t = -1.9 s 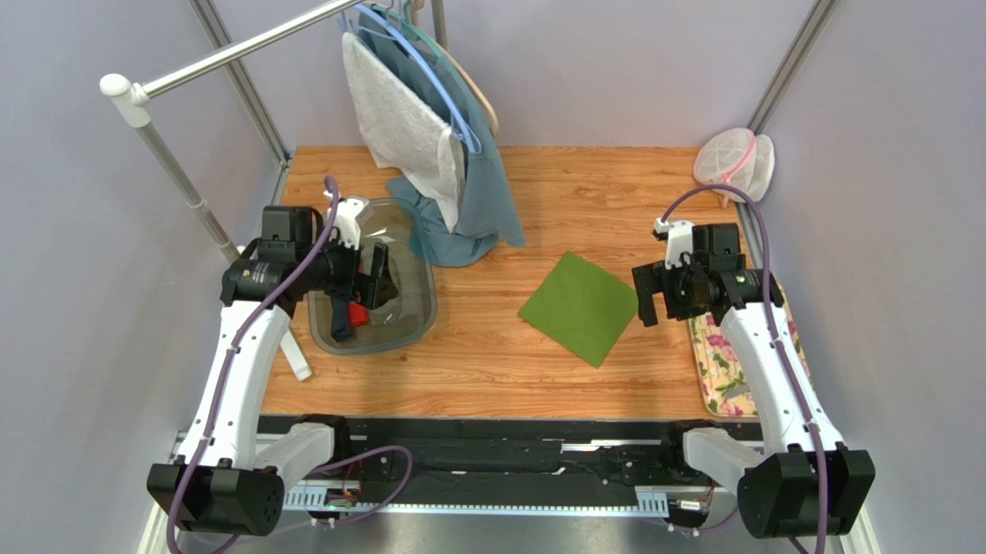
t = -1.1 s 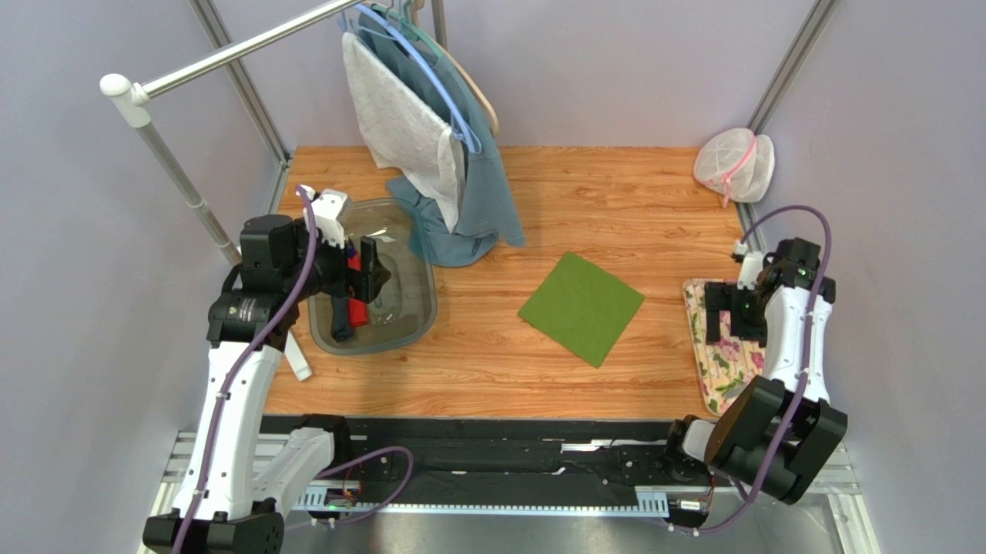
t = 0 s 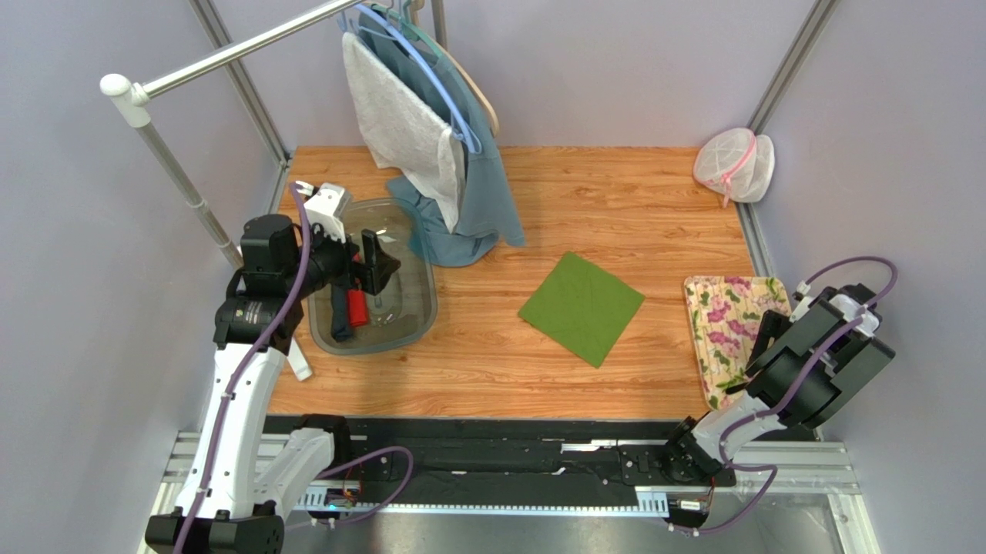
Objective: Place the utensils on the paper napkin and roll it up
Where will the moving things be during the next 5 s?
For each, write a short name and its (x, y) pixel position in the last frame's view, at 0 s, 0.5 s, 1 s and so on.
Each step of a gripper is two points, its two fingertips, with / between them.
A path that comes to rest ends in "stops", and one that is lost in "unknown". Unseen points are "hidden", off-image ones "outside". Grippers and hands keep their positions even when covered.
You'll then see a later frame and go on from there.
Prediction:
silver fork: hidden hidden hidden (736, 350) (642, 300) (560, 344) (540, 361) (542, 363) (532, 351) (527, 351) (517, 348)
robot's left gripper: (359, 248)/(398, 261) (364, 252)/(401, 266) (366, 252)/(403, 267) (384, 248)/(414, 277) (414, 256)/(428, 309) (492, 299)/(486, 345) (520, 327)/(515, 349) (518, 342)/(518, 342) (499, 337)/(499, 337) (491, 315)/(491, 315) (483, 330)/(483, 330)
robot's right gripper: (749, 367)/(784, 382) (753, 352)/(776, 361) (748, 340)/(757, 344) (737, 310)/(744, 313) (633, 256)/(636, 256) (532, 325)/(530, 320) (519, 348)/(515, 343) (518, 352)/(514, 347) (546, 285)/(544, 259) (584, 288)/(604, 238) (538, 345)/(545, 311)

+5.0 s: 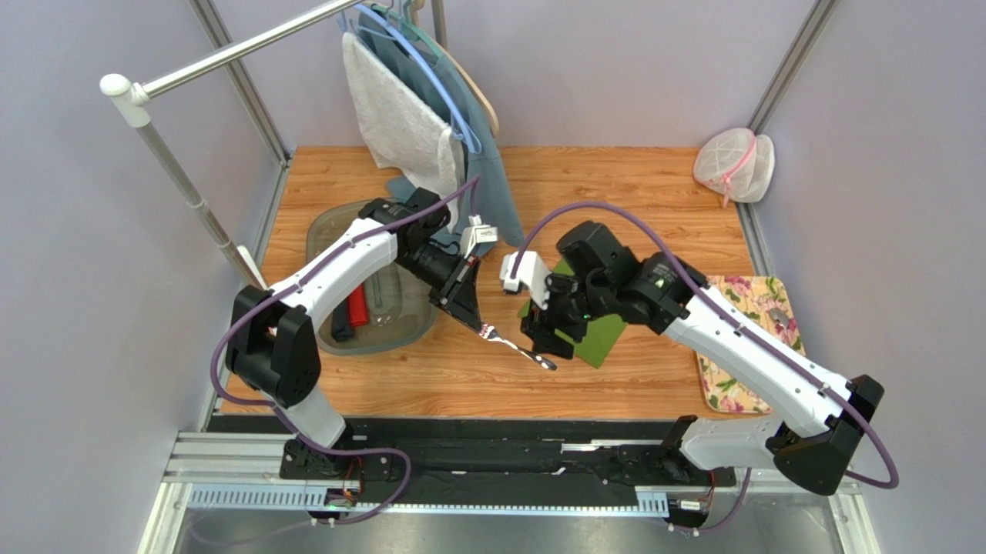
silver fork: (516, 348) (515, 357) (513, 356) (513, 356) (515, 347) (566, 310) (583, 294) (575, 291) stops
robot's left gripper: (482, 331)/(482, 331) (479, 340)/(479, 340) (477, 341)/(477, 341) (477, 341)/(477, 341) (471, 338)/(477, 340) (422, 295)/(445, 319) (405, 287)/(434, 309) stops
robot's right gripper: (535, 349)/(541, 316) (507, 359)/(513, 338) (498, 366)/(502, 346) (501, 357)/(504, 345) (504, 348)/(504, 347) (569, 299)/(569, 299) (581, 284)/(581, 284) (572, 282)/(572, 282) stops

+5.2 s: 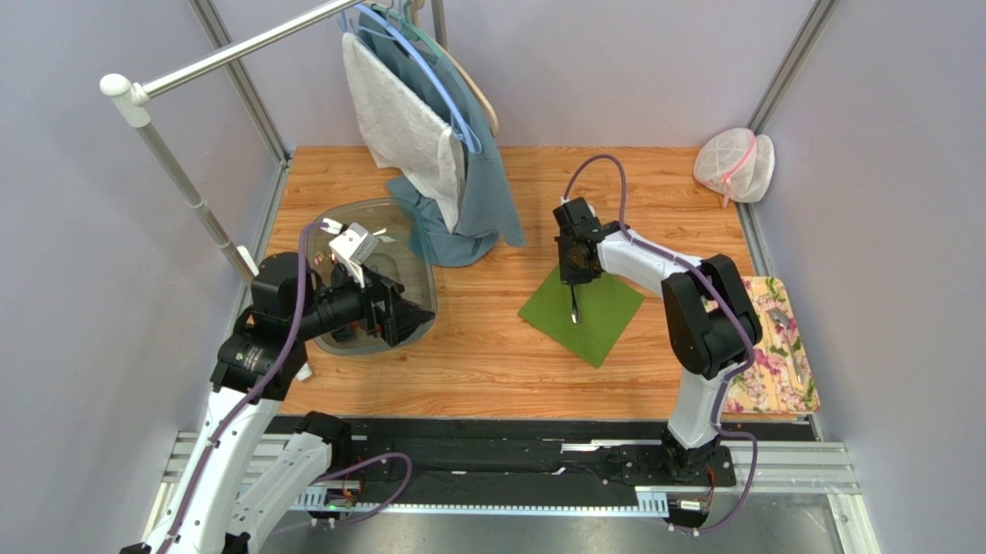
silver spoon: (787, 343) (787, 343) (787, 343) hidden hidden hidden hidden hidden hidden hidden (600, 301)
robot's left gripper: (405, 287)/(434, 310) (405, 287)/(434, 309) (404, 279)/(433, 302) (411, 274)/(438, 299) (420, 273)/(444, 298) (421, 273)/(444, 298) (420, 274)/(444, 298) (420, 274)/(444, 298) (420, 274)/(444, 298) (424, 273)/(445, 303) (451, 278)/(459, 326)
robot's right gripper: (570, 282)/(571, 282) (568, 287)/(573, 286) (573, 252)/(593, 250) (695, 286)/(737, 295) (754, 332)/(787, 329) (777, 343)/(806, 336) (792, 337)/(810, 332) (790, 335)/(795, 334) (782, 336)/(782, 336) (741, 279)/(741, 279) (579, 303)/(579, 303)

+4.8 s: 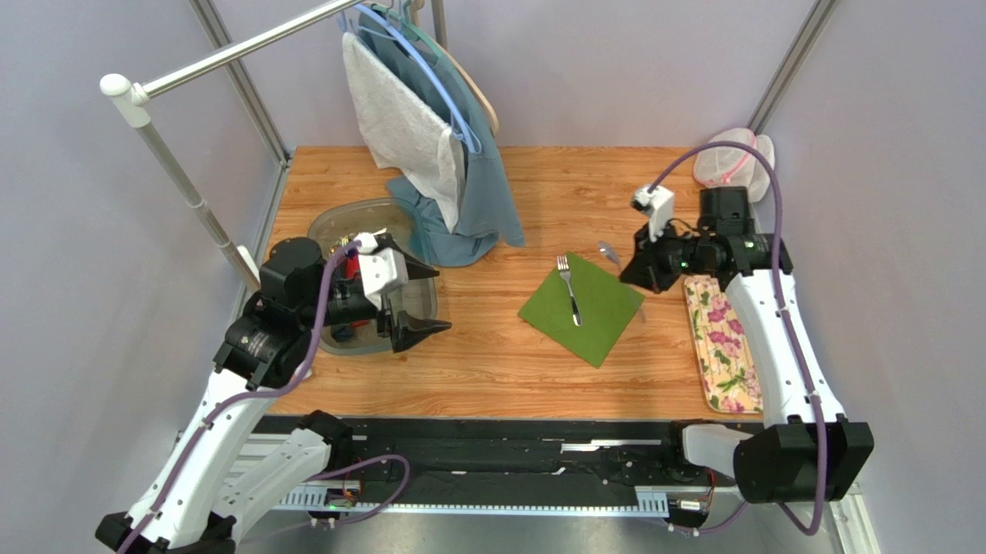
silver spoon: (622, 279) (551, 352) (539, 370) (534, 362) (525, 361) (526, 363) (526, 361) (539, 349) (567, 324) (594, 291) (585, 282)
robot's left gripper: (440, 274)/(452, 321) (479, 304)/(479, 352) (508, 324)/(506, 355) (507, 340)/(507, 340) (486, 329)/(486, 329) (487, 353)/(487, 353) (486, 349)/(486, 349) (486, 348)/(486, 348) (470, 330)/(481, 334) (410, 266)/(436, 302) (407, 271)/(436, 303)
robot's right gripper: (622, 278)/(622, 278) (547, 353)/(547, 353) (532, 372)/(532, 372) (530, 370)/(530, 358) (543, 331)/(564, 297) (527, 356)/(534, 332) (516, 367)/(519, 354) (516, 359)/(517, 355) (532, 345)/(532, 345) (594, 286)/(594, 286) (584, 276)/(585, 276)

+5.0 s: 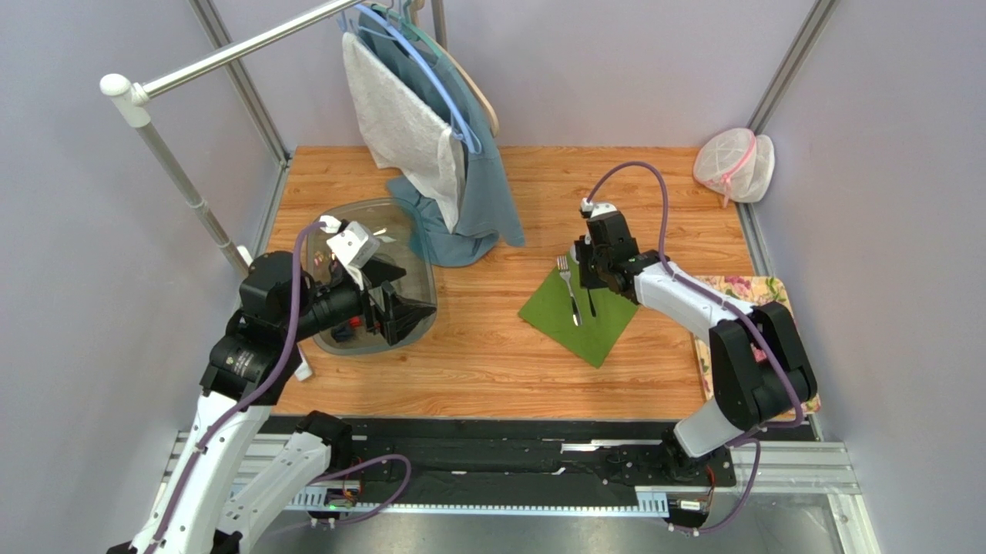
robot's left gripper: (407, 271)/(436, 303) (415, 274)/(441, 305) (414, 276)/(440, 308) (418, 282)/(440, 320) (492, 323)/(494, 353) (567, 353)/(564, 369) (603, 348)/(598, 366) (604, 369)/(599, 386) (601, 366)/(598, 381) (596, 358)/(594, 372) (590, 360)/(590, 360)
robot's right gripper: (584, 276)/(584, 276) (579, 279)/(580, 279) (576, 278)/(578, 277) (579, 269)/(585, 268) (612, 284)/(615, 285) (607, 301)/(609, 301) (604, 315)/(605, 315) (604, 337)/(605, 337) stops

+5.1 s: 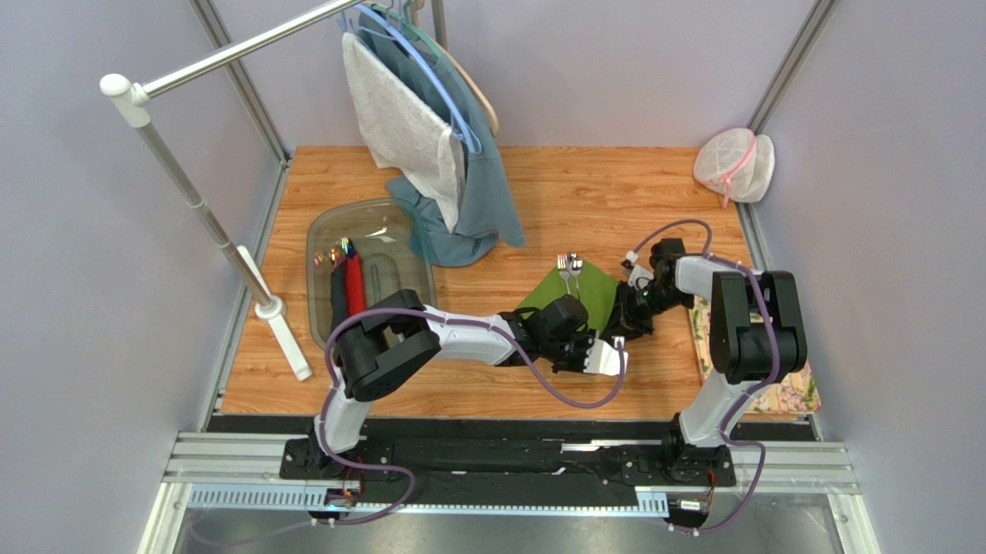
silver fork: (570, 291) (569, 309) hidden hidden hidden hidden hidden (567, 311) stops
silver spoon: (579, 288) (579, 308) (578, 309) (578, 309) hidden hidden hidden (578, 311) stops
robot's left gripper: (589, 361)/(589, 361) (577, 387)/(577, 387) (580, 359)/(580, 359) (578, 351)/(578, 351) (578, 331)/(578, 331) (580, 322)/(580, 322) (572, 307)/(577, 328) (562, 345)/(563, 346) (550, 344)/(550, 344) stops
robot's right gripper: (600, 341)/(601, 341) (606, 307)/(608, 308) (612, 317)/(613, 317) (606, 325)/(607, 325) (604, 332)/(605, 333) (599, 339)/(601, 340) (597, 349)/(600, 350) (600, 346)/(602, 347) (601, 341)/(603, 342) (588, 331)/(590, 332) (595, 321)/(597, 321)

